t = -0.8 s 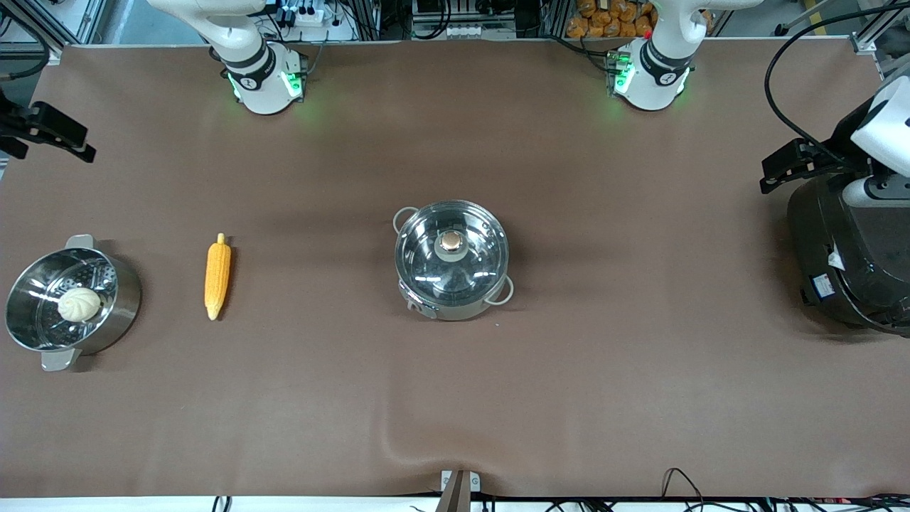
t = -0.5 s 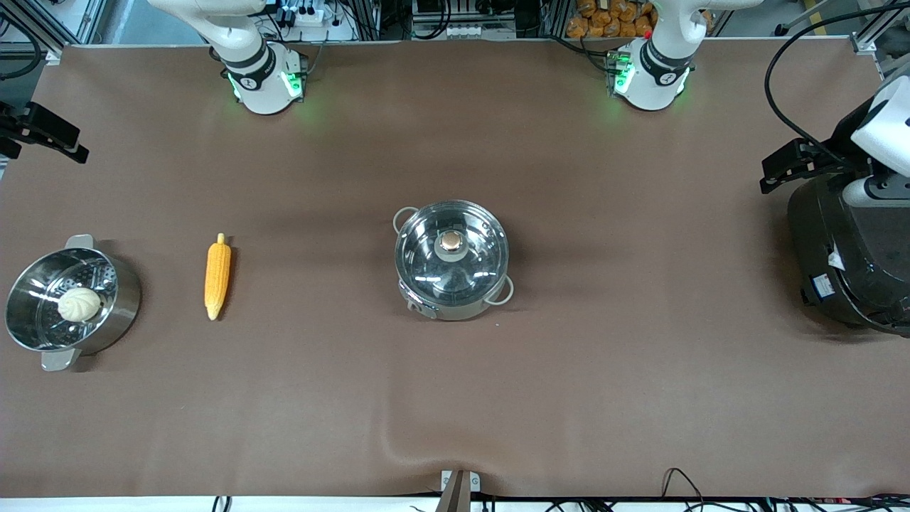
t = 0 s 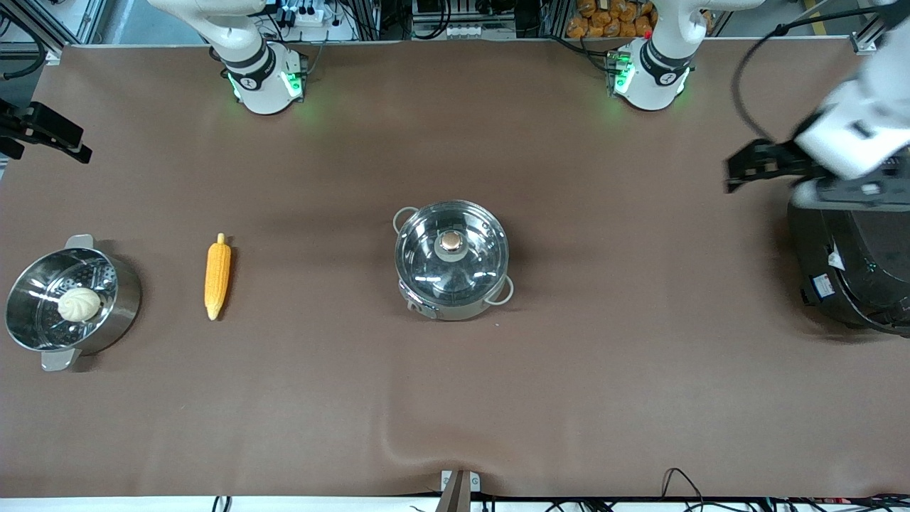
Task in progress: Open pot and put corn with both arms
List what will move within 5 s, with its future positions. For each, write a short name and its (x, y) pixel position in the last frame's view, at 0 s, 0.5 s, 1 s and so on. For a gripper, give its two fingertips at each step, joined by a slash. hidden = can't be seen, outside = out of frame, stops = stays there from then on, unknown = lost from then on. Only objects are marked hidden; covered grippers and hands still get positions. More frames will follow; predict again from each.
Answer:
yellow corn cob: (218, 277) (218, 277) (218, 277) (218, 277) (218, 277) (218, 277) (218, 277) (216, 277) (204, 268) (212, 261) (249, 252)
glass pot lid with knob: (452, 252) (452, 252) (452, 252) (452, 252) (452, 252) (452, 252) (452, 252) (452, 252) (452, 252) (486, 241) (541, 234)
robot's left gripper: (729, 189)/(790, 191) (556, 217)/(610, 215) (453, 219)/(500, 211) (430, 225)/(474, 216) (431, 236)/(474, 226) (431, 244)/(471, 234) (438, 250)/(471, 242) (438, 248)/(468, 241) (439, 247)/(461, 242) (445, 245)/(468, 240) (532, 226)/(560, 222)
robot's right gripper: (25, 154)/(87, 157) (28, 152)/(90, 156) (33, 154)/(94, 157) (97, 214)/(149, 215) (145, 252)/(188, 252) (197, 253)/(233, 249) (196, 271)/(232, 266) (205, 275)/(226, 272) (199, 265)/(213, 262) (190, 260)/(205, 256) (243, 250)/(260, 247)

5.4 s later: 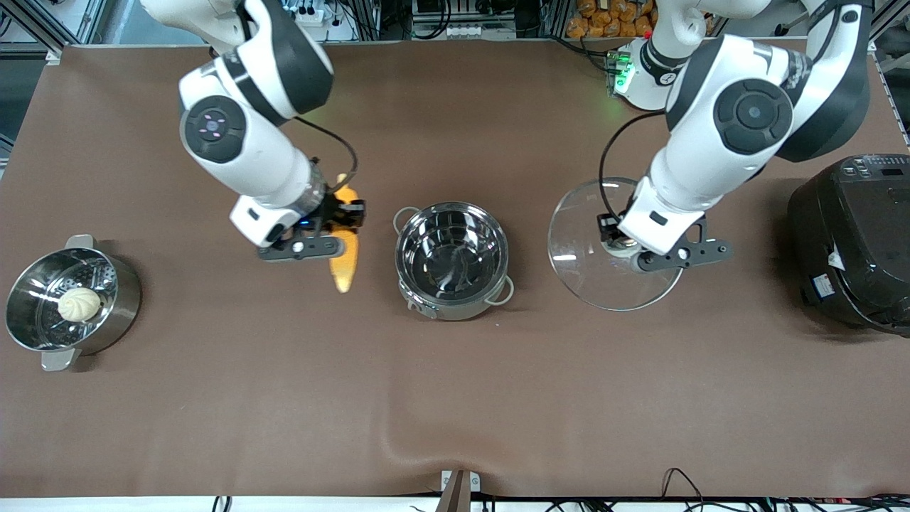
yellow corn cob: (344, 236) (394, 245) (444, 254) (455, 257) stops
glass pot lid with knob: (617, 245) (633, 258) (650, 272) (650, 279) stops
robot's left gripper: (609, 242)/(636, 237) (624, 254)/(646, 249) (643, 268)/(664, 267) (648, 276)/(668, 275) (649, 286)/(689, 285) (679, 241)/(730, 241) (714, 218)/(769, 215) (734, 212)/(790, 205) (762, 202)/(821, 198) (767, 191)/(829, 191) (767, 180)/(830, 180)
robot's right gripper: (338, 230)/(355, 228) (441, 222)/(457, 223) (448, 243)/(463, 245) (431, 244)/(472, 248) (351, 260)/(397, 265) (190, 250)/(240, 251) (112, 192)/(167, 192) (49, 171)/(109, 173) (39, 154)/(98, 159) stops

